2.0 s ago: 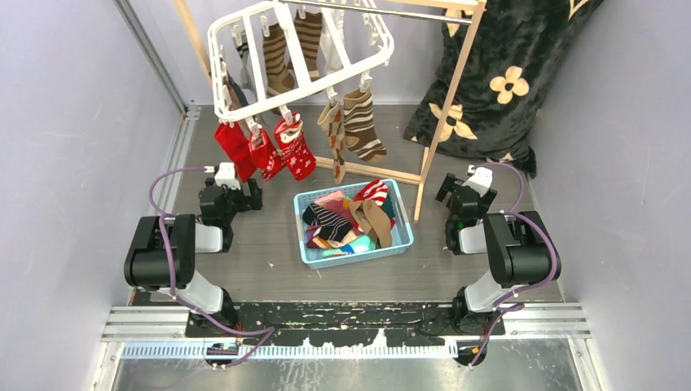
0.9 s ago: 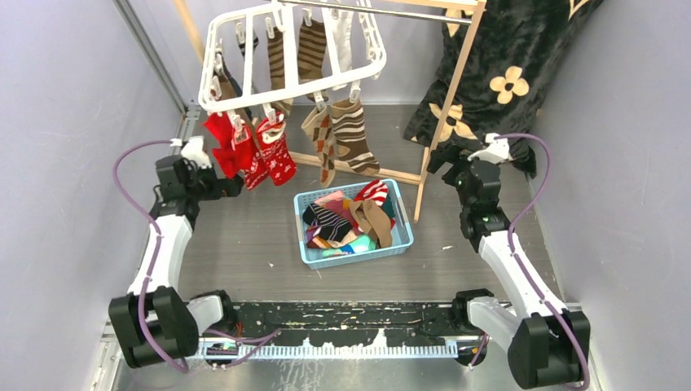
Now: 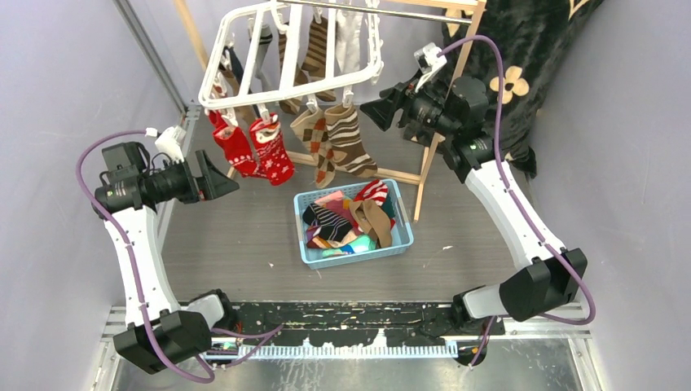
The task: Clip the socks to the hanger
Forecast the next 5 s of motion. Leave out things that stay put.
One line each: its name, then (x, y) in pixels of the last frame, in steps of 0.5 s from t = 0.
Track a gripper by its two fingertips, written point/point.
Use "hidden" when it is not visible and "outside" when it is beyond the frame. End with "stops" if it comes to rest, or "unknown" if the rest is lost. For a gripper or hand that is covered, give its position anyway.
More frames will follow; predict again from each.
robot's left gripper: (215, 188)/(237, 184) (222, 186)/(241, 184) (224, 186)/(242, 183) (224, 186)/(242, 183) (223, 187)/(242, 186) (226, 194)/(246, 198) (237, 186)/(253, 192) (265, 178)/(282, 187) (272, 174)/(284, 185) (278, 147)/(288, 151) (263, 135)/(276, 138)
robot's right gripper: (363, 105)/(380, 93) (369, 91)/(380, 79) (370, 82)/(378, 72) (371, 73)/(372, 72) (371, 84)/(371, 83) (361, 98)/(361, 98) (339, 111)/(339, 110) (317, 120)/(317, 120) (303, 130)/(304, 130) (310, 144)/(327, 132) (334, 128)/(354, 108)

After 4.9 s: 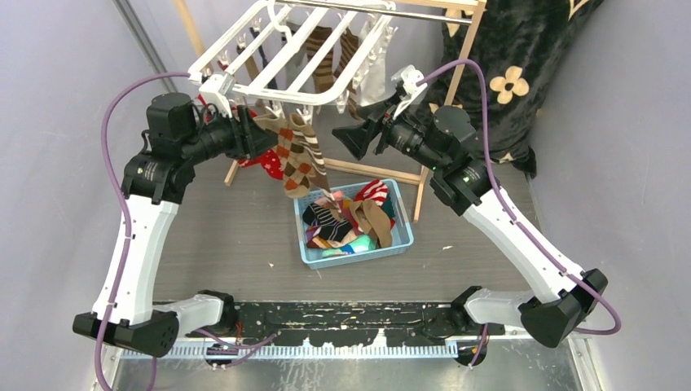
robot's left gripper: (265, 136)/(277, 139) (257, 132)/(270, 134) (248, 131)/(262, 132) (233, 127)/(247, 128) (230, 127)/(244, 127) (228, 126)/(242, 126) (224, 126)/(238, 126) (221, 126)/(238, 126) (225, 154)/(257, 163) (248, 172)/(267, 186) (266, 133)/(284, 137)
robot's right gripper: (334, 129)/(356, 110) (346, 118)/(363, 100) (367, 102)/(383, 86) (368, 89)/(379, 75) (353, 101)/(359, 87) (342, 106)/(348, 92) (335, 105)/(338, 97) (340, 104)/(343, 99) (313, 132)/(318, 127) (288, 143)/(293, 138) (280, 143)/(285, 139)

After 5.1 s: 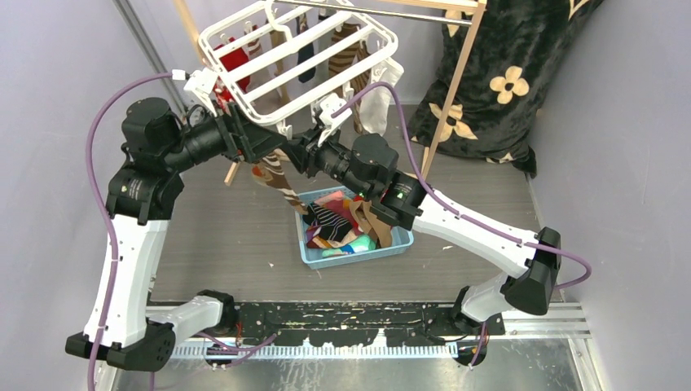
robot's left gripper: (268, 132)/(285, 136) (274, 126)/(290, 129) (276, 122)/(290, 125) (271, 122)/(285, 124) (272, 120)/(286, 121) (271, 117)/(285, 118) (274, 117)/(279, 117) (269, 115)/(274, 114) (267, 118)/(271, 117) stops
robot's right gripper: (279, 143)/(284, 139) (277, 140)/(282, 136) (275, 137)/(280, 133) (270, 140)/(275, 136) (268, 139)/(273, 136) (268, 140)/(274, 136) (267, 146)/(275, 140) (285, 163)/(306, 146) (313, 143)/(336, 130) (346, 204)/(367, 193) (355, 223)/(366, 219)

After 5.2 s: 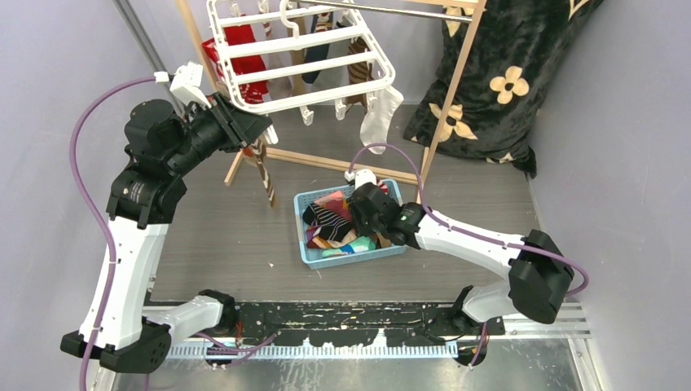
plain tan sock: (374, 221) (364, 222) (352, 224) (353, 224) (353, 224) (353, 224) (353, 224) (353, 224) (353, 224) (346, 216) (339, 210)
robot's right gripper: (354, 224)/(361, 221) (341, 204)/(341, 204) (344, 217)/(345, 217) (347, 217)/(372, 197) (368, 208)/(391, 179) (372, 237)/(380, 204) (364, 249)/(359, 222) (354, 246)/(347, 227) (348, 237)/(348, 236) (336, 215)/(336, 214) (316, 169)/(317, 169)

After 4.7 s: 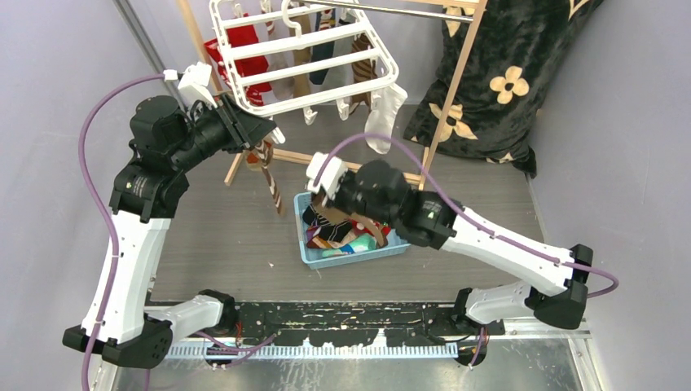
plain tan sock: (343, 213) (336, 208) (328, 208) (316, 198) (309, 193) (304, 189) (299, 187) (294, 185) (288, 181) (283, 176) (278, 170)
robot's left gripper: (268, 123)/(273, 122) (269, 122)/(274, 121) (269, 122)/(274, 122) (269, 126)/(274, 125) (269, 127)/(274, 126) (268, 127)/(273, 126) (268, 127)/(273, 126) (267, 126)/(272, 126) (266, 126)/(271, 125) (257, 126)/(276, 123) (254, 125)/(270, 121)
robot's right gripper: (322, 185)/(322, 185) (316, 168)/(317, 168) (315, 187)/(315, 187) (302, 174)/(302, 174) (290, 166)/(290, 166) (287, 163)/(288, 163) (283, 159)/(284, 159) (281, 157)/(282, 157) (281, 154)/(281, 154) (278, 155)/(279, 154) (290, 168)/(311, 156)

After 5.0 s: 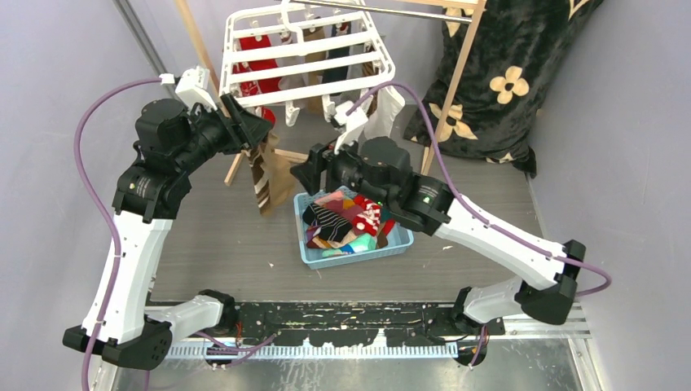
robot's left gripper: (254, 125)/(270, 121) (250, 125)/(266, 122) (249, 125)/(264, 123) (249, 126)/(264, 124) (249, 127)/(264, 125) (248, 127)/(262, 126) (244, 129)/(263, 126) (246, 148)/(265, 157) (274, 125)/(289, 129) (271, 111)/(288, 116) (270, 116)/(286, 121)
robot's right gripper: (293, 167)/(314, 155) (298, 137)/(315, 128) (283, 128)/(302, 117) (290, 118)/(314, 109) (295, 115)/(310, 109) (292, 115)/(310, 108) (295, 122)/(301, 119) (290, 123)/(296, 120) (281, 123)/(286, 120) (275, 129)/(280, 126) (272, 131)/(277, 127)

